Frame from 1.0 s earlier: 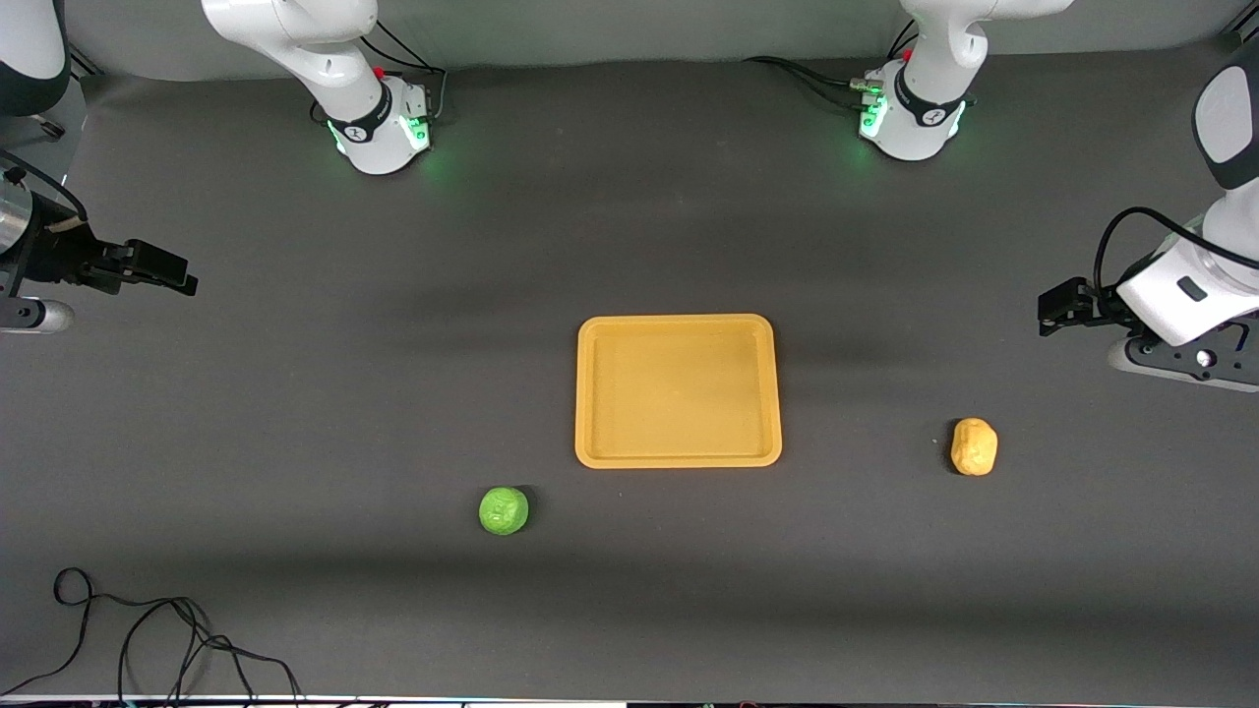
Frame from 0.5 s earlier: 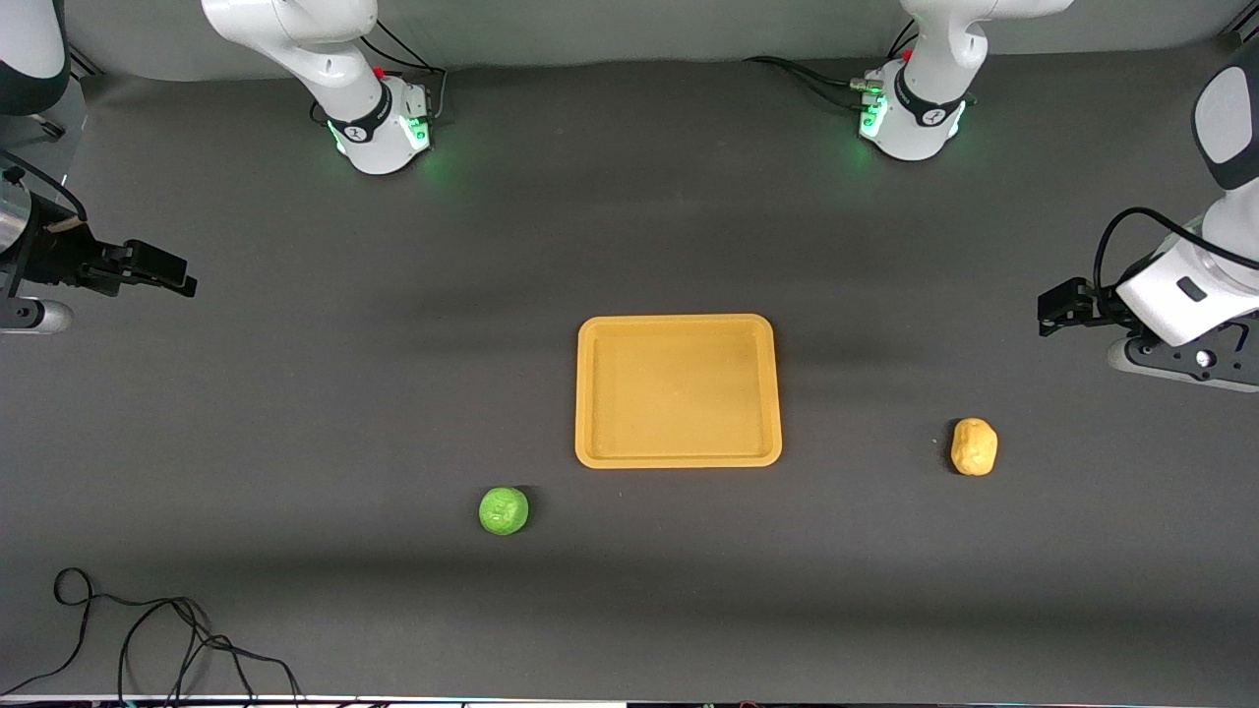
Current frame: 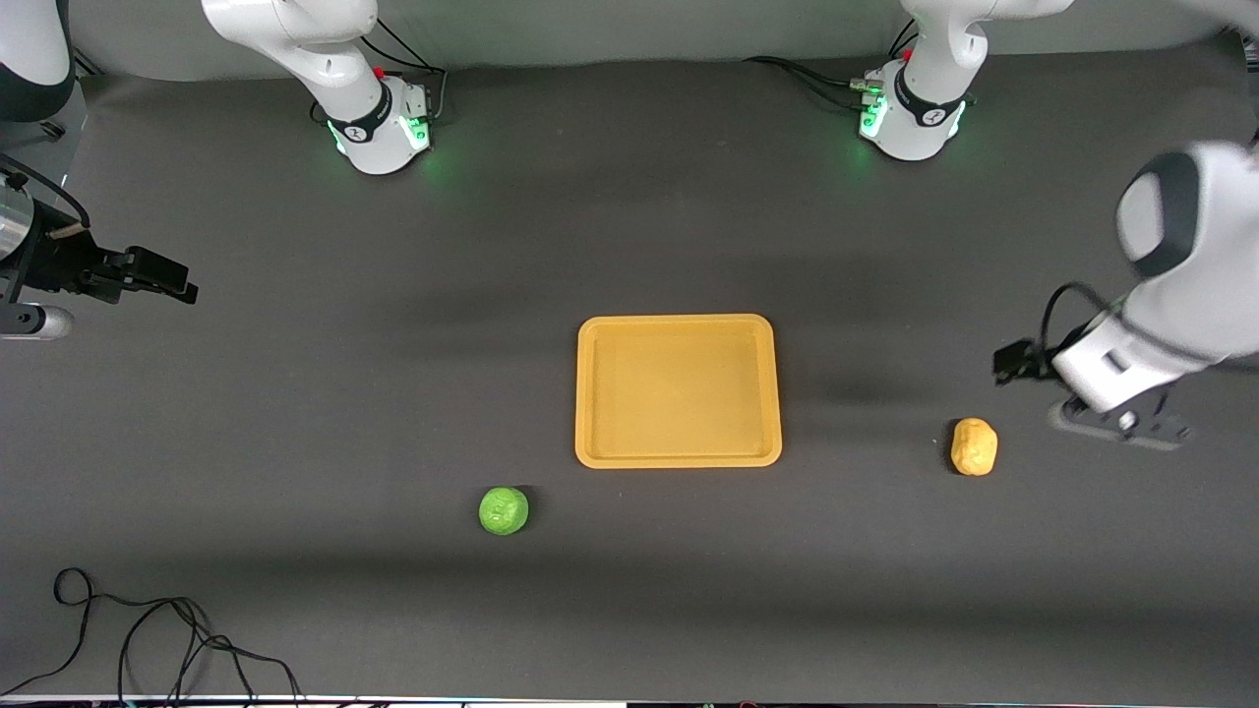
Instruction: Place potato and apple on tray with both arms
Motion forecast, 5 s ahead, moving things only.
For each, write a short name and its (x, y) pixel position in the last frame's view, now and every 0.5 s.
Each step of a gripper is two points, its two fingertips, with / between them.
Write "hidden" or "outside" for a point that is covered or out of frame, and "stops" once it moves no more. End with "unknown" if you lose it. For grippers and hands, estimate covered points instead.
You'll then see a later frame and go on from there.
green apple: (504, 511) (504, 511) (504, 511) (504, 511) (504, 511) (502, 510) (471, 475) (439, 441) (466, 414) (554, 395) (642, 376)
yellow potato: (974, 446) (974, 446) (968, 442) hidden hidden hidden hidden hidden (746, 385) stops
robot's left gripper: (1001, 380)/(1073, 393) (955, 434)/(1014, 449) (947, 439)/(989, 449) (902, 451)/(936, 455) (739, 400)/(771, 396) (729, 389)/(760, 386) (723, 390)/(775, 384) (794, 421)/(852, 412) (982, 378)/(1057, 385) (1044, 361)/(1121, 366) (1062, 325)/(1141, 330)
robot's right gripper: (122, 296)/(192, 297) (180, 327)/(252, 321) (373, 403)/(445, 401) (436, 467)/(500, 468) (463, 501)/(519, 503) (471, 511)/(523, 513) (479, 516)/(518, 518) (427, 476)/(472, 479) (447, 379)/(497, 381) (598, 310)/(645, 316) (645, 359)/(685, 365)

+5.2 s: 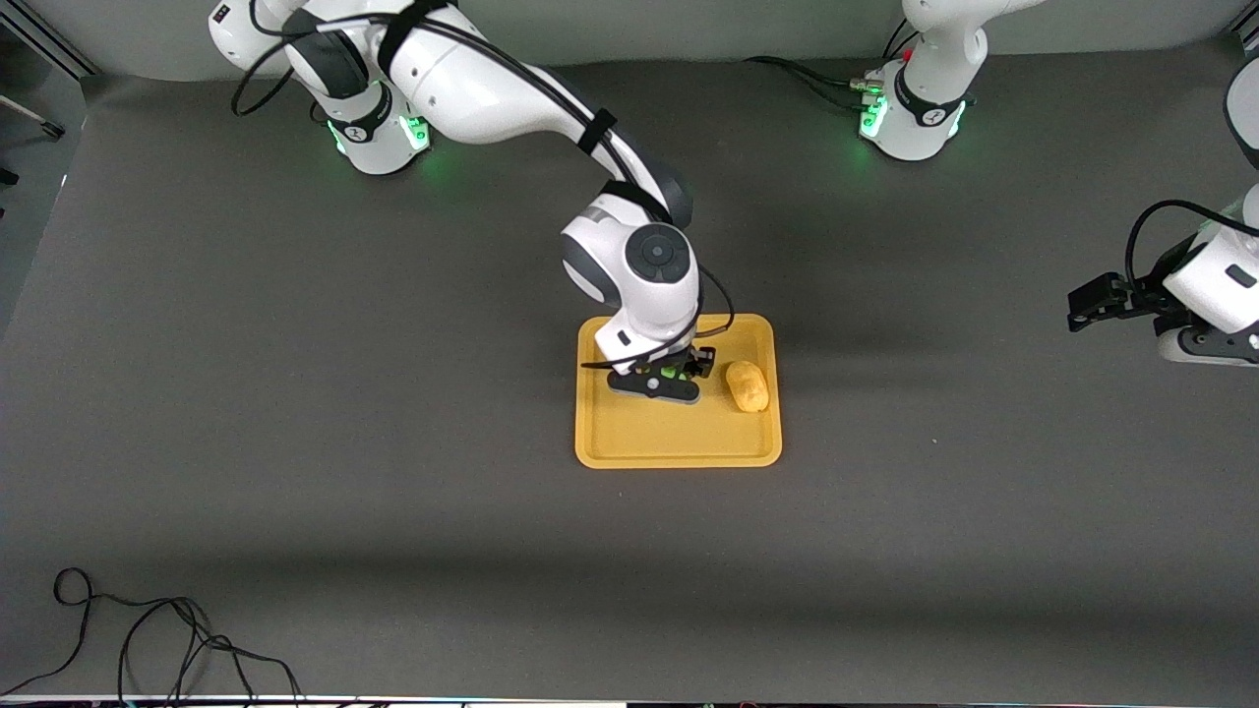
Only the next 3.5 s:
robot's left gripper: (1075, 324)/(1154, 328) (1112, 295)/(1195, 296) (1087, 270)/(1174, 276) (1108, 269)/(1194, 275) (1111, 269)/(1198, 276) (1108, 266)/(1196, 273) (1110, 265)/(1199, 271) (1122, 262)/(1213, 268)
robot's right gripper: (646, 372)/(686, 378) (650, 389)/(687, 394) (648, 385)/(701, 395) (580, 331)/(646, 346) (397, 317)/(470, 325) (197, 305)/(271, 305) (114, 309)/(188, 307) (119, 300)/(193, 297)

